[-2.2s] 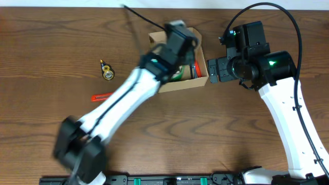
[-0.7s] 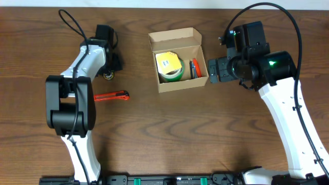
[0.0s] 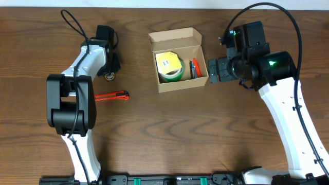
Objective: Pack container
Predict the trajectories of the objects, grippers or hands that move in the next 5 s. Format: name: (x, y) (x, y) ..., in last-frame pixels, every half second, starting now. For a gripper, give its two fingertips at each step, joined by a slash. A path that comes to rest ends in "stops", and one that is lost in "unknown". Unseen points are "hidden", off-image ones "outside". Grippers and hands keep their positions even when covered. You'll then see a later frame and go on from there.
black and yellow correction tape dispenser: (108, 71) (111, 68) hidden hidden (192, 72) stops
robot's left gripper: (105, 71)/(112, 69) (124, 50)/(132, 48) (182, 57)/(189, 57) (186, 56)/(196, 56) (178, 53)/(189, 53) (132, 58)/(143, 59) (109, 90)/(125, 88) (107, 97)/(128, 83) (106, 95)/(122, 76) (112, 106)/(119, 84) (117, 106)/(119, 84)
robot's right gripper: (209, 70)/(237, 64) (209, 70)/(237, 64) (209, 70)/(237, 64) (209, 70)/(237, 64) (209, 70)/(237, 64) (209, 71)/(237, 66) (222, 79)/(253, 73) stops

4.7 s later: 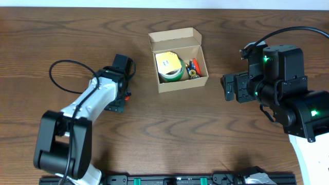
red utility knife: (111, 96) (111, 97) (110, 99) (112, 97) (132, 66) (150, 63) (167, 67) (184, 70) (186, 68) (185, 64) (183, 72)
robot's left gripper: (116, 106)/(120, 85) (117, 104)/(118, 86) (117, 99)/(117, 95) (112, 97)/(112, 94) (136, 60)/(138, 56) (169, 62)/(172, 59) (167, 56)/(170, 60) (180, 66)/(179, 70) (180, 67)/(179, 72) (177, 65)/(178, 69) (178, 66)/(178, 72)

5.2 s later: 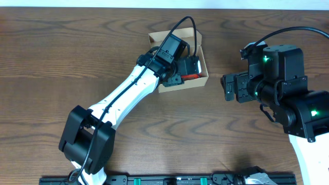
cardboard box with hinged lid: (178, 60) (178, 60) (178, 60) (178, 60) (178, 60) (178, 60) (178, 55) (177, 50) (178, 55) (179, 68) (179, 70)
robot's left gripper: (177, 60)/(179, 78) (174, 62)/(180, 74) (144, 41)/(144, 41) (123, 37)/(123, 37) (137, 45)/(137, 44) (145, 36)/(145, 36) (152, 38)/(152, 38) (151, 29)/(151, 29) (152, 21)/(152, 21) (156, 39)/(156, 39) (165, 63)/(165, 63)
robot's right gripper: (222, 80)/(254, 73) (222, 80)/(254, 73) (222, 80)/(254, 73) (220, 61)/(253, 54) (223, 36)/(223, 36) (212, 38)/(212, 38) (193, 38)/(193, 38) (195, 34)/(195, 34) (197, 34)/(197, 34) (203, 50)/(203, 50) (201, 68)/(201, 68)

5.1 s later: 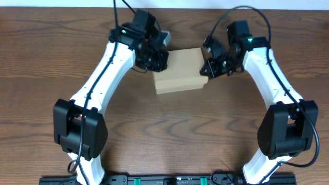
cardboard box with hinged lid: (179, 70) (179, 71) (179, 71) (175, 71) (170, 71) stops
robot's left gripper: (165, 68)/(166, 68) (163, 80)/(163, 80) (147, 67)/(148, 67) (126, 65)/(127, 65) (110, 75)/(111, 75) (129, 117)/(129, 117) (122, 119)/(143, 125) (119, 120)/(141, 127) (83, 111)/(110, 112) (80, 109)/(107, 108) (79, 109)/(106, 108)
robot's right gripper: (201, 73)/(201, 73) (200, 75)/(200, 75) (218, 66)/(218, 66) (198, 68)/(198, 68) (203, 70)/(203, 70) (205, 115)/(205, 115) (198, 120)/(221, 117) stops

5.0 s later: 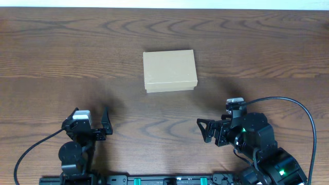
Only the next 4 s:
robot's right gripper: (198, 120)/(221, 117) (198, 120)/(221, 117) (201, 122)/(225, 119) (201, 120)/(224, 112) stops

